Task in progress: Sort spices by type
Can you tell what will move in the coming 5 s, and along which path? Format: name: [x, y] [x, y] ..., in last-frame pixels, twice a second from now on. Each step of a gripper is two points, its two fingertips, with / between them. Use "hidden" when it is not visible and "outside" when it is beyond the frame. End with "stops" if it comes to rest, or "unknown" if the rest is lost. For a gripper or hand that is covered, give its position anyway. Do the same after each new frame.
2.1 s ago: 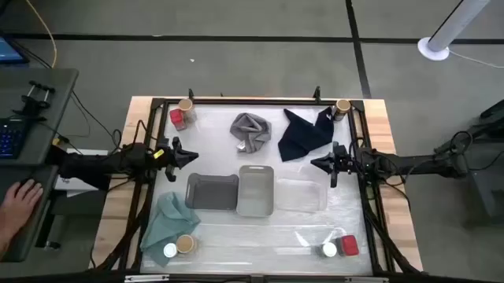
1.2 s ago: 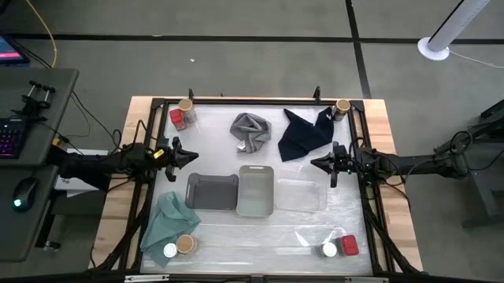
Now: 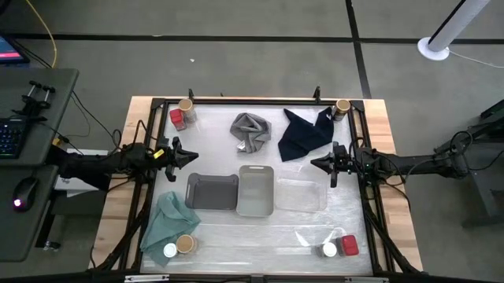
robot's left gripper: [199, 156]/[199, 156] [199, 156]/[199, 156] [197, 153]/[197, 153] [187, 131]/[186, 132] [193, 94]/[202, 100] [181, 97]/[191, 101] [182, 97]/[192, 102] [182, 97]/[192, 103] [179, 96]/[193, 104] [177, 103]/[190, 110] [179, 102]/[192, 109]

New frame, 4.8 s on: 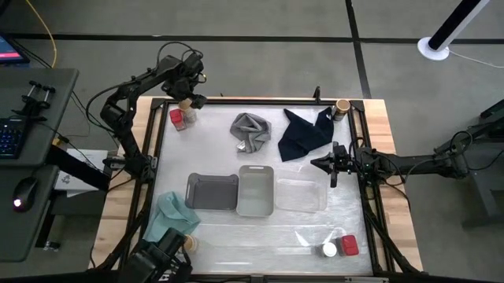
tan-lidded jar of pale spice: [187, 111] [187, 111] [194, 105] [195, 149] [195, 187] hidden hidden [198, 186] stops
robot's left gripper: [180, 101]/[193, 108] [181, 103]/[191, 108] [188, 97]/[197, 102] [199, 127]/[204, 137] [191, 172]/[191, 186] [190, 175]/[190, 188] [196, 173]/[195, 190] [189, 191]/[188, 210] [187, 231]/[185, 253] stops

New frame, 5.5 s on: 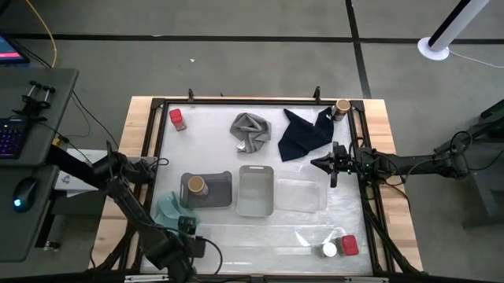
tan-lidded jar of pale spice: [198, 186] [198, 186] [198, 186] [198, 186] [194, 186] [188, 186] stops
robot's left gripper: [194, 235]/[190, 255] [198, 232]/[195, 246] [230, 173]/[231, 187] [217, 174]/[219, 187] [209, 177]/[211, 189] [206, 174]/[209, 186] [204, 170]/[208, 186] [228, 165]/[232, 182] [281, 143]/[281, 158] [264, 86]/[270, 93] [248, 57]/[252, 61]
robot's right gripper: [310, 162]/[310, 162] [310, 162]/[310, 162] [310, 162]/[310, 162] [310, 162]/[310, 162] [310, 162]/[310, 162] [310, 162]/[310, 162] [310, 162]/[310, 162] [310, 162]/[310, 162] [310, 162]/[310, 162] [311, 157]/[311, 157] [324, 102]/[324, 102]

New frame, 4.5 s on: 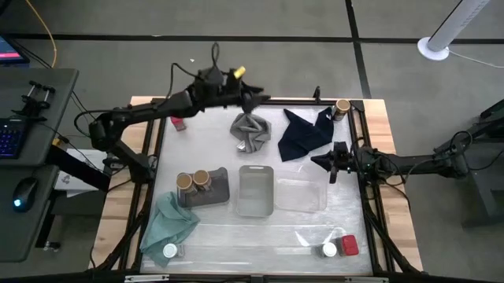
tan-lidded spice jar with dark label: [340, 110] hidden hidden hidden hidden hidden [339, 116] [337, 131] [317, 148] [284, 151] [257, 148]
navy cloth: [305, 135] [305, 135] [305, 135] [305, 135] [305, 135] [305, 135] [304, 135] [301, 136] [292, 135] [287, 134] [286, 136]
robot's left gripper: [264, 89]/[270, 96] [249, 57]/[253, 62] [235, 59]/[232, 68] [232, 77]/[232, 78] [242, 93]/[242, 93] [245, 98]/[245, 98] [245, 98]/[245, 98] [243, 96]/[243, 96] [243, 95]/[243, 95] [243, 92]/[243, 92] [231, 85]/[231, 85]
robot's right gripper: [310, 158]/[310, 158] [324, 105]/[324, 105] [313, 98]/[314, 98] [307, 98]/[307, 98] [339, 105]/[339, 105] [345, 102]/[345, 102] [345, 106]/[345, 106] [341, 126]/[341, 126] [319, 147]/[319, 147] [286, 146]/[286, 146] [257, 143]/[257, 143]

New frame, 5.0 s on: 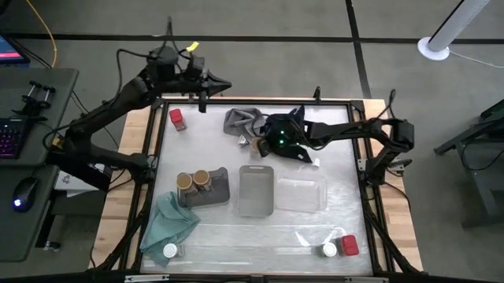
tan-lidded spice jar with dark label: [257, 148] [239, 147] [239, 147] [239, 147] [239, 147] [239, 147] hidden hidden [232, 151] [226, 162] [220, 173]
robot's left gripper: [231, 85]/[231, 85] [221, 87]/[221, 87] [226, 87]/[226, 91] [243, 110]/[244, 126] [241, 130]/[240, 146] [239, 138]/[237, 155] [242, 140]/[241, 154] [243, 116]/[246, 129] [224, 153]/[226, 167] [216, 165]/[219, 178] [211, 170]/[214, 182]
robot's right gripper: [257, 143]/[257, 143] [231, 139]/[231, 139] [264, 109]/[264, 109] [297, 101]/[304, 94] [299, 108]/[307, 99] [299, 109]/[308, 99] [300, 109]/[308, 99] [302, 101]/[311, 91] [293, 116]/[301, 109] [286, 131]/[295, 124] [287, 134]/[296, 127]

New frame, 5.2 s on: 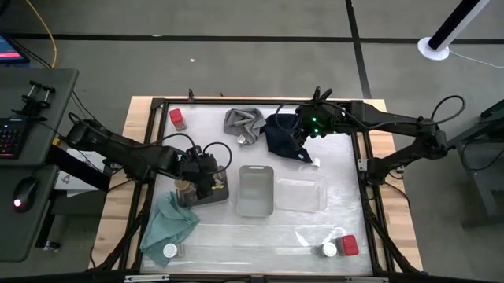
robot's left gripper: [211, 167]/[215, 180] [213, 163]/[217, 178] [222, 162]/[225, 176] [195, 226]/[195, 226] [173, 248]/[173, 250] [170, 253]/[170, 253] [172, 250]/[172, 250] [183, 245]/[183, 245] [173, 248]/[173, 248] [167, 245]/[175, 257] [167, 243]/[180, 256]

